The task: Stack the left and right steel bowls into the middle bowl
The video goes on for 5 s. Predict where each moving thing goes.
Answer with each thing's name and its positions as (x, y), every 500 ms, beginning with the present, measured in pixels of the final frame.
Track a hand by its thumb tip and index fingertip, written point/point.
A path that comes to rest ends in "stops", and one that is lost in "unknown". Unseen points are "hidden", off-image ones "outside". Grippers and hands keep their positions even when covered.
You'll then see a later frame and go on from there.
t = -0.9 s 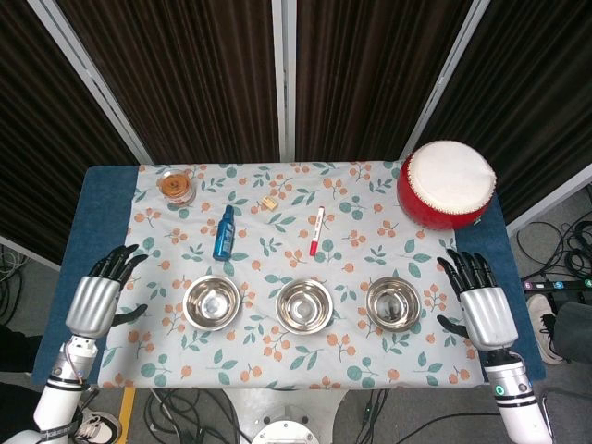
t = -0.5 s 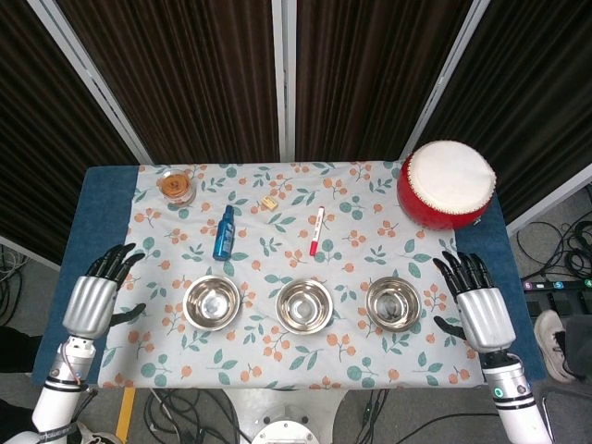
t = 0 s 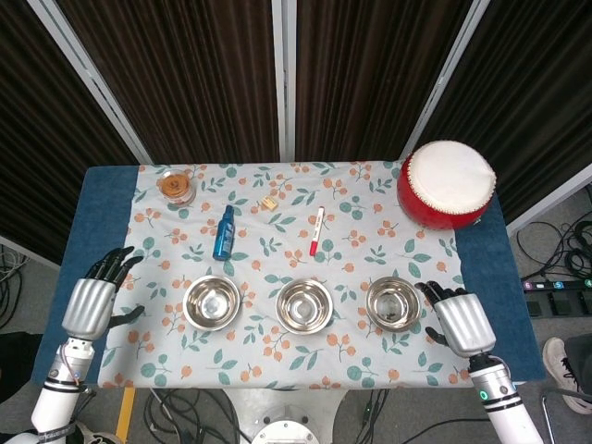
steel bowl: (393, 303) (393, 303) (393, 303) (393, 302) (394, 299) (393, 298) (352, 287) (321, 295) (307, 302) (302, 304) (302, 304)
left robot hand: (143, 307)/(142, 257) (141, 310)/(140, 260) (139, 312)/(139, 262) (139, 312)/(138, 262) (139, 311)/(139, 262) (140, 311)/(140, 262) (133, 308)/(131, 258) (121, 306)/(116, 256) (120, 304)/(115, 254) (142, 314)/(145, 265) (179, 341)/(198, 297)
right robot hand: (426, 328)/(415, 285) (417, 332)/(406, 296) (408, 333)/(395, 302) (399, 330)/(384, 301) (394, 327)/(382, 302) (393, 326)/(379, 303) (355, 315)/(341, 292) (324, 322)/(310, 297) (321, 326)/(297, 294) (356, 310)/(333, 265) (403, 282)/(392, 228)

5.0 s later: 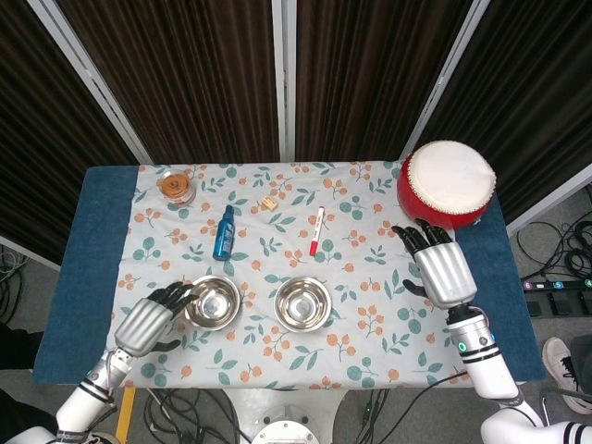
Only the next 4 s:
steel bowl: (211, 302) (211, 302) (211, 302) (210, 302) (208, 301) (216, 299) (231, 295) (272, 297) (290, 296)
left robot hand: (179, 341)/(198, 297) (191, 344)/(212, 302) (199, 339)/(219, 306) (204, 332)/(214, 302) (204, 328)/(218, 306) (205, 326)/(218, 306) (222, 322)/(235, 304) (262, 325)/(275, 306) (282, 324)/(297, 306)
right robot hand: (403, 282)/(392, 228) (408, 278)/(398, 224) (413, 277)/(405, 223) (418, 274)/(412, 220) (418, 273)/(411, 219) (423, 271)/(418, 218) (427, 266)/(426, 210) (432, 257)/(438, 199) (438, 253)/(449, 194)

